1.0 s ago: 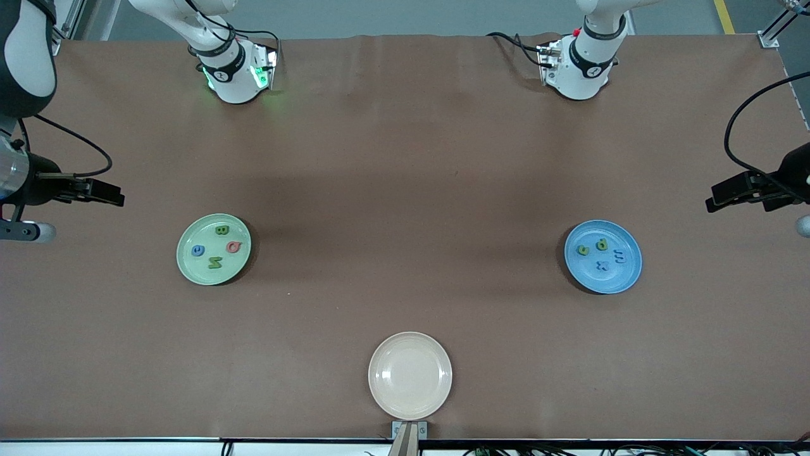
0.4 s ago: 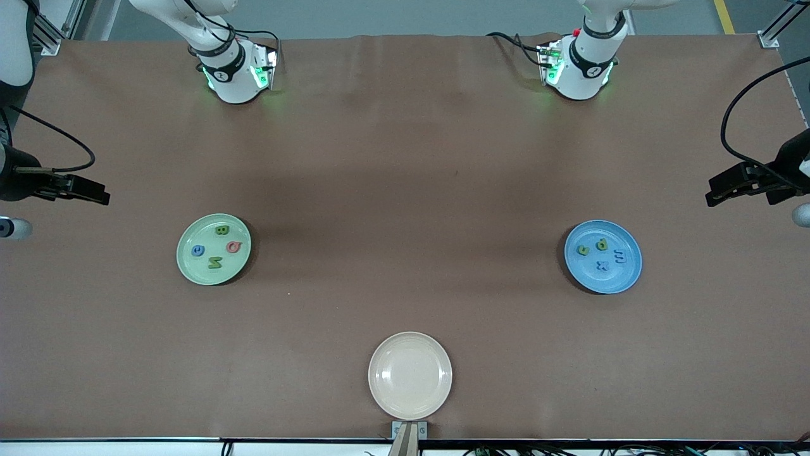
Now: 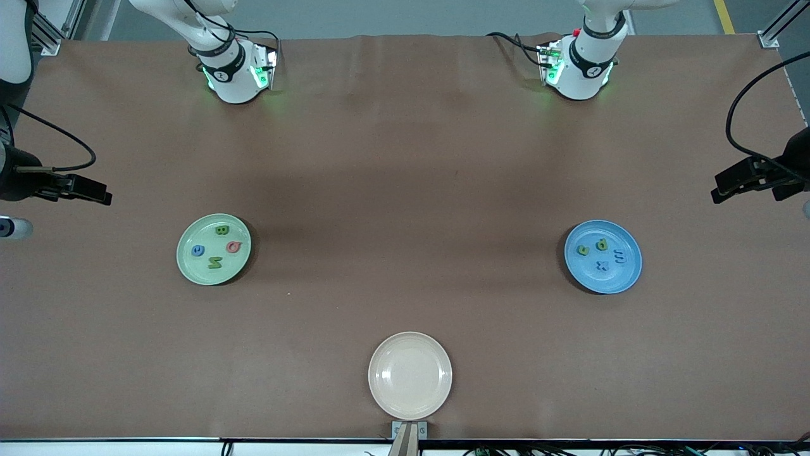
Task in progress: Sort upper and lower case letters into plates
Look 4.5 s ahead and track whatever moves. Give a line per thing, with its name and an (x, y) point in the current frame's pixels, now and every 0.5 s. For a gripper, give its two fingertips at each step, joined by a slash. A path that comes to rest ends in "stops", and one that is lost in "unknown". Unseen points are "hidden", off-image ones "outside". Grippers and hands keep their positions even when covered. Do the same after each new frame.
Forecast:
robot's left gripper: (715, 199)/(771, 196) (738, 169)/(797, 166) (726, 158)/(785, 155) (728, 158)/(786, 155) (713, 161)/(769, 159) (726, 160)/(783, 159) (715, 160)/(769, 156) (702, 159)/(752, 152) (703, 160)/(754, 153) (708, 158)/(762, 156)
robot's right gripper: (60, 196)/(108, 200) (63, 187)/(111, 190) (55, 159)/(105, 162) (45, 136)/(96, 139) (41, 132)/(93, 135) (35, 123)/(87, 125) (37, 122)/(90, 122) (22, 107)/(78, 107) stops

